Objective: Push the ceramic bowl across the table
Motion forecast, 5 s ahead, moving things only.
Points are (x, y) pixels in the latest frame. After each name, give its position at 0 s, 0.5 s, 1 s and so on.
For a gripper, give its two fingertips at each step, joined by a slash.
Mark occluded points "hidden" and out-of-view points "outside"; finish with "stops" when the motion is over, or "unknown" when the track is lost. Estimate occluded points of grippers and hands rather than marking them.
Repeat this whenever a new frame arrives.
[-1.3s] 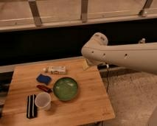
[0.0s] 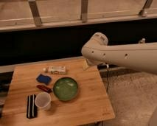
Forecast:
green ceramic bowl: (66, 89) (66, 89) (66, 89) (66, 89) (66, 89) (66, 89) (66, 89) (66, 89) (60, 90) (55, 90) (51, 90)
translucent plastic cup: (43, 101) (43, 101) (43, 101) (43, 101) (43, 101) (43, 101) (43, 101) (43, 101) (43, 101) (42, 103) (41, 104)
dark red snack bar: (44, 89) (44, 89) (44, 89) (44, 89) (44, 89) (44, 89) (44, 89) (44, 89) (43, 88) (40, 88) (36, 88)
robot's right gripper: (85, 69)/(102, 61) (85, 69)/(102, 61) (89, 67)/(97, 63) (89, 70)/(90, 69) (89, 72)/(90, 71) (90, 75)/(91, 74) (90, 83)/(91, 83) (85, 87)/(86, 86) (75, 89)/(76, 89) (66, 89)/(67, 89) (67, 87)/(68, 86)

